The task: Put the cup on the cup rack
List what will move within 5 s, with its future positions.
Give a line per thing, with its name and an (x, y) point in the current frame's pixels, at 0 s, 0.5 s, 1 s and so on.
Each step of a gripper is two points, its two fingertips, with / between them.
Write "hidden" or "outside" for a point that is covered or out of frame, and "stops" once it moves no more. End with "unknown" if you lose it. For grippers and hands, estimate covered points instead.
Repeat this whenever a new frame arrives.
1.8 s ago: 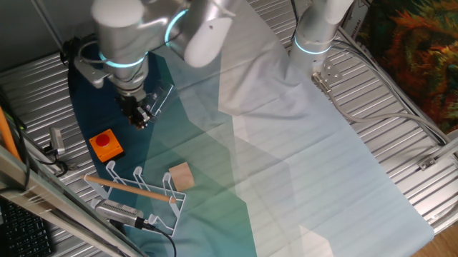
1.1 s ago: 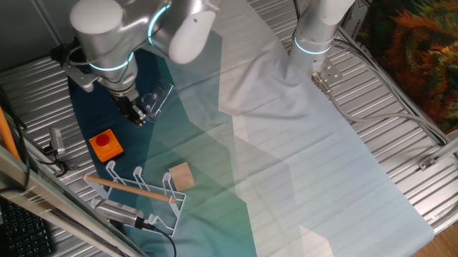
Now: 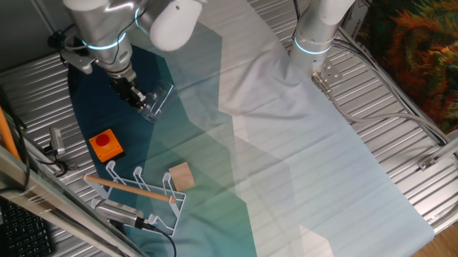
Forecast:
gripper: (137, 111)/(133, 108) (139, 107)/(135, 105) (144, 102)/(139, 100) (145, 101)/(140, 99) (146, 101)/(140, 98) (149, 109)/(136, 102) (149, 115)/(136, 107) (153, 117)/(135, 106) stops

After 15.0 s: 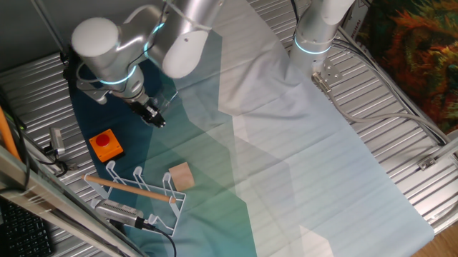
clear glass mug: (159, 105) (156, 107) (153, 111) (150, 114) (147, 117) (144, 121) (142, 124) (139, 129) stops
gripper: (158, 127)/(141, 116) (155, 128)/(138, 117) (148, 132)/(132, 120) (147, 134)/(131, 121) (144, 136)/(128, 123) (141, 139)/(125, 125) (137, 142)/(122, 129) stops

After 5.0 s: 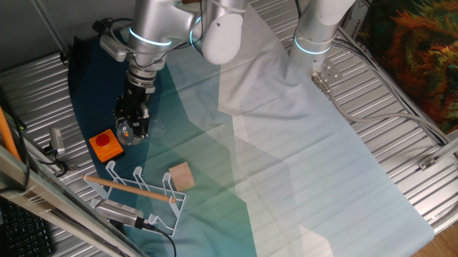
clear glass mug: (140, 128) (140, 127) (141, 126) (141, 126) (141, 127) (141, 126) (142, 126) (139, 136) stops

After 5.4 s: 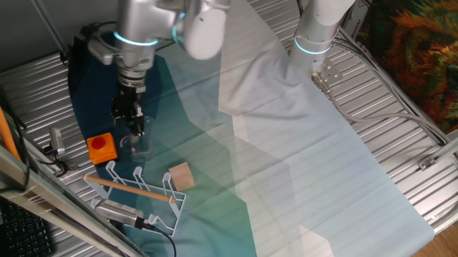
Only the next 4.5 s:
clear glass mug: (140, 139) (140, 139) (140, 139) (140, 139) (140, 139) (141, 139) (143, 139) (147, 139) (151, 139) (152, 139)
gripper: (134, 142)/(119, 129) (134, 143)/(120, 130) (137, 139)/(123, 127) (137, 142)/(123, 129) (136, 145)/(123, 132) (139, 144)/(126, 132) (144, 147)/(132, 135) (150, 144)/(138, 132) (152, 143)/(144, 133) (153, 143)/(143, 133)

